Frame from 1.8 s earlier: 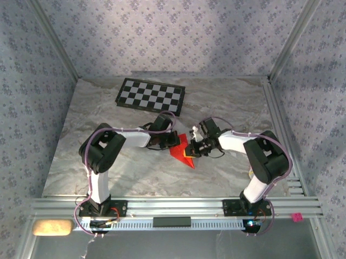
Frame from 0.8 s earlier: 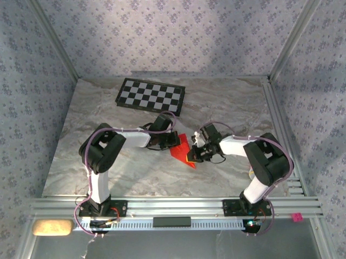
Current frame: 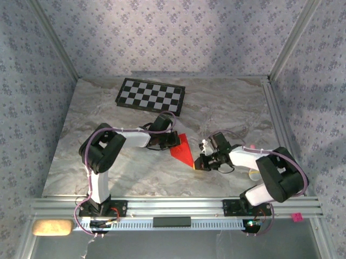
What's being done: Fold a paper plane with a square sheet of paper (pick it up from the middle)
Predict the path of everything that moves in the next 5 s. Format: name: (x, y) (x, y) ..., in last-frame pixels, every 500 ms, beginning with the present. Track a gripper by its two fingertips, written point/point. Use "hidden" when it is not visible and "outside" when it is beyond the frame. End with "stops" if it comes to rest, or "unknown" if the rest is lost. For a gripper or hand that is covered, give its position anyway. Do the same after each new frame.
robot's left gripper: (179, 144)/(179, 144) (178, 143)/(179, 143) (178, 143)/(179, 142) (182, 140)/(184, 139) (183, 146)/(184, 146) (175, 139)/(177, 139) (168, 133)/(169, 132) (177, 133)/(180, 132) (181, 143)/(182, 143) stops
robot's right gripper: (194, 168)/(194, 168) (192, 161)/(192, 161) (190, 161)/(190, 161) (190, 161)/(190, 161) (190, 161)/(190, 161) (190, 161)/(190, 161) (190, 161)/(190, 161) (190, 161)/(190, 161) (192, 160)/(192, 160) (196, 163)/(198, 165) (195, 166)/(198, 167)

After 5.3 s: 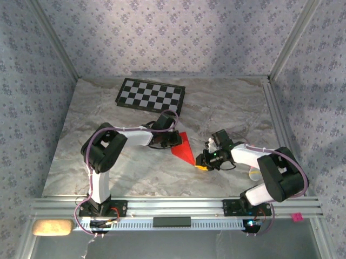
red folded paper: (182, 147) (182, 147) (182, 147) (181, 147) (181, 147) (181, 147) (181, 146) (183, 144) (191, 138) (193, 136) (190, 140)
robot's left gripper: (180, 144)/(181, 143) (179, 143)/(181, 143) (179, 143)/(180, 143) (179, 143)/(180, 142) (179, 143)/(180, 142) (179, 143)/(180, 142) (179, 143)/(180, 142) (177, 140)/(181, 138) (164, 132)/(170, 129) (147, 133)/(157, 129) (136, 135)/(151, 128)
robot's right gripper: (195, 165)/(198, 167) (194, 165)/(197, 167) (192, 164)/(195, 166) (192, 164)/(195, 166) (191, 162)/(193, 163) (190, 159)/(192, 161) (190, 157)/(191, 158) (191, 157)/(191, 157) (198, 149)/(198, 149) (211, 143)/(211, 143) (202, 147)/(202, 147)

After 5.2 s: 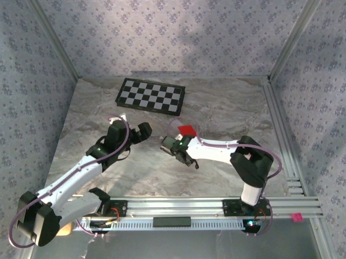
red folded paper: (189, 141) (186, 142) (184, 143) (183, 144) (182, 144) (182, 145) stops
robot's left gripper: (132, 134)/(148, 127) (131, 137)/(146, 130) (147, 140)/(159, 135) (159, 140)/(168, 136) (173, 137)/(177, 136) (175, 141)/(177, 140) (175, 143)/(177, 142) stops
robot's right gripper: (194, 152)/(195, 152) (184, 156)/(188, 153) (188, 150)/(189, 151) (186, 154)/(187, 155) (181, 154)/(182, 155) (180, 153)/(181, 154) (193, 142)/(197, 145) (193, 146)/(196, 149) (192, 148)/(195, 151) (189, 145)/(192, 148) (187, 142)/(190, 144)

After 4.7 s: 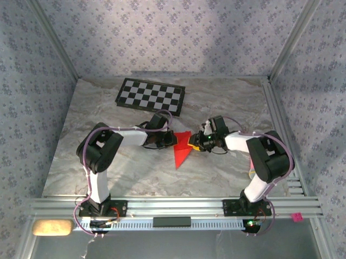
robot's left gripper: (176, 144)/(177, 144) (176, 144)/(177, 144) (176, 144)/(177, 144) (176, 144)/(177, 144) (174, 144)/(178, 143) (176, 146)/(183, 146) (182, 153)/(189, 157) (180, 154)/(185, 158) (179, 154)/(183, 157) stops
robot's right gripper: (188, 143)/(191, 146) (187, 141)/(189, 143) (188, 142)/(191, 144) (188, 142)/(190, 144) (189, 143)/(189, 143) (193, 141)/(193, 141) stops

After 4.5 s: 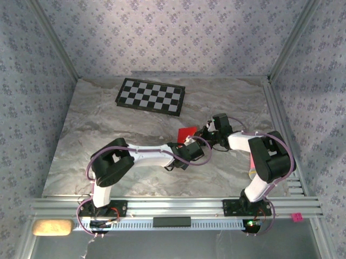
robot's right gripper: (192, 139)/(192, 139) (192, 139)/(192, 139) (192, 139)/(192, 139) (192, 139)/(192, 139) (198, 134)/(201, 138) (203, 137)/(206, 140) (199, 138)/(201, 139) (192, 144)/(194, 144) (188, 145)/(189, 145) (186, 144)/(187, 144) (185, 143)/(186, 144)

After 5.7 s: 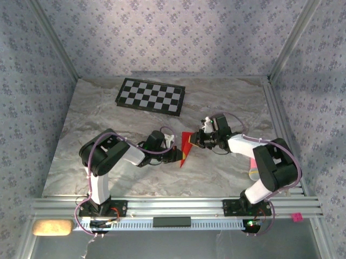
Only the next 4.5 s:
robot's right gripper: (189, 141)/(190, 141) (190, 143)/(191, 144) (188, 145)/(189, 145) (185, 146)/(186, 146) stops

